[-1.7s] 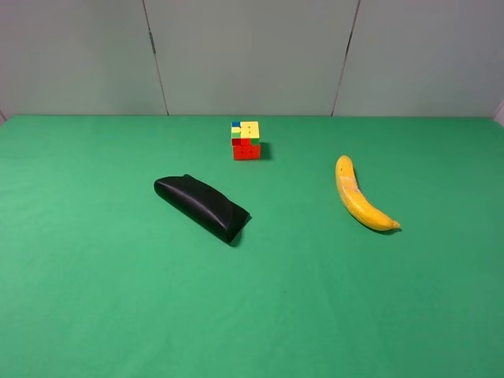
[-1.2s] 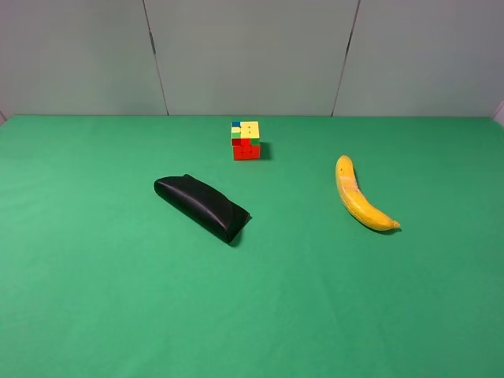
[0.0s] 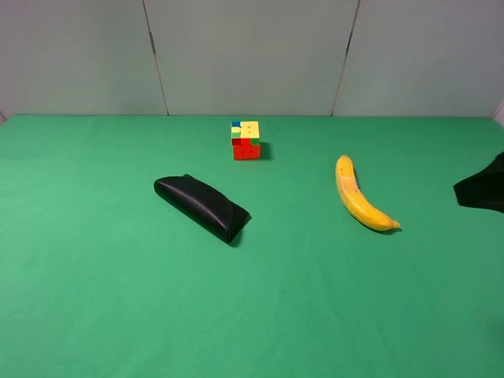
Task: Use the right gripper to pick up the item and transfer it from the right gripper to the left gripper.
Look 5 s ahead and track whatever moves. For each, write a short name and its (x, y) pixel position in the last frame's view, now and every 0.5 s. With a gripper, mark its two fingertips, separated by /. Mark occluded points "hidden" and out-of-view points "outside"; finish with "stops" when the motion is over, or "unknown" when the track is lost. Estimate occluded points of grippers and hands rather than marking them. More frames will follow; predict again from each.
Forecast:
right gripper: (458, 200)/(465, 183) (406, 215)/(420, 190) (354, 230)/(376, 198) (348, 235)/(374, 198) (352, 238)/(378, 201) (349, 233)/(377, 197) (349, 232)/(377, 196) (350, 232)/(378, 196) (348, 234)/(376, 198) (348, 236)/(374, 201) (360, 231)/(376, 214)

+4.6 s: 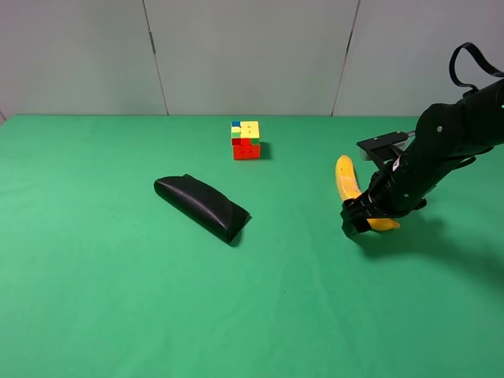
yellow banana: (360, 200) (369, 201) (372, 199) (384, 186) (370, 170) (326, 159) (286, 173) (260, 185) (239, 196) stops
right gripper: (348, 235)/(374, 202) (362, 231)/(377, 216) (365, 229)/(380, 213) (381, 215)/(396, 200) (372, 200)/(386, 184) (338, 191)/(351, 173) (309, 210)/(320, 189) (294, 225)/(303, 202) (280, 238)/(288, 214) stops

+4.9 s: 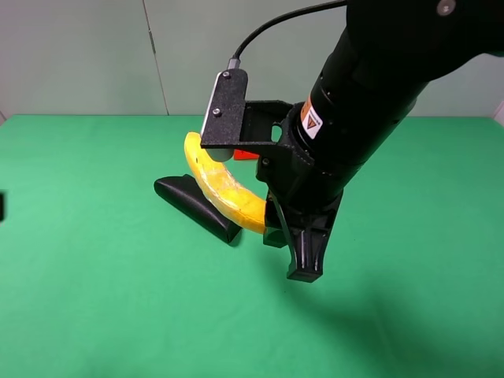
yellow banana: (236, 197) (233, 193) (229, 189) (227, 188) (226, 189) (223, 191) (221, 192) (220, 194) (220, 196) (222, 195) (224, 193)
right gripper: (278, 239)/(286, 215) (274, 235)/(282, 212) (270, 232)/(279, 209) (268, 231)/(276, 207) (267, 231)/(276, 208) (263, 234)/(272, 210) (262, 236)/(270, 212) (260, 239)/(269, 214) (258, 243)/(267, 217) (252, 254)/(268, 209) (244, 266)/(269, 197)
left gripper: (3, 205)/(0, 244) (76, 163)/(62, 208) (149, 122)/(124, 171) (195, 101)/(167, 155) (206, 105)/(179, 161) (205, 105)/(185, 160) (201, 119)/(185, 168) (198, 130)/(184, 167) (196, 139)/(182, 163) (195, 139)/(182, 161) (194, 136)/(181, 159)

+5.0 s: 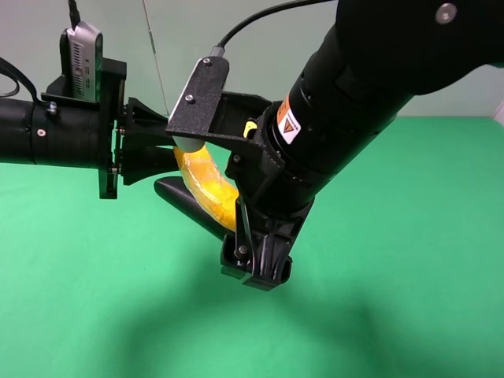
yellow banana: (224, 193) (224, 193) (224, 193) (224, 193) (224, 194) (224, 195) (224, 195) (224, 196) (221, 181) (199, 167) (133, 166)
right gripper: (244, 266)/(269, 197) (296, 194)/(328, 114) (410, 172)/(419, 137) outside outside outside outside outside outside outside outside
left gripper: (194, 136)/(181, 159) (194, 136)/(181, 159) (195, 136)/(181, 159) (196, 136)/(182, 159) (197, 136)/(182, 159) (197, 136)/(182, 158) (197, 137)/(182, 158) (197, 137)/(183, 158) (197, 125)/(182, 146) (185, 113)/(169, 128) (134, 122)/(112, 129)

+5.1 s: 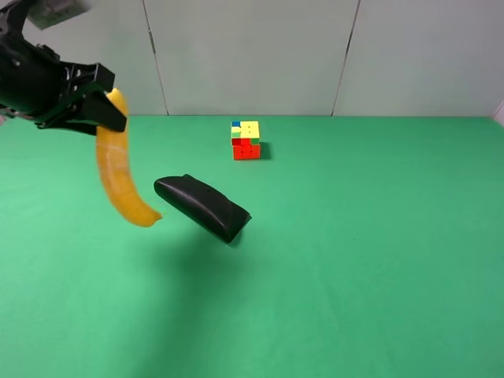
yellow banana: (121, 167) (80, 176) (73, 179) (84, 181) (88, 187) stops
left gripper: (124, 124)/(102, 130) (87, 137)/(63, 141) (84, 142)/(61, 144) (99, 146)/(77, 147) (108, 153)/(82, 154) (124, 151)/(67, 156) (124, 144)/(65, 150) (97, 101)/(30, 101) (51, 87)/(4, 92) (2, 106)/(0, 114) outside

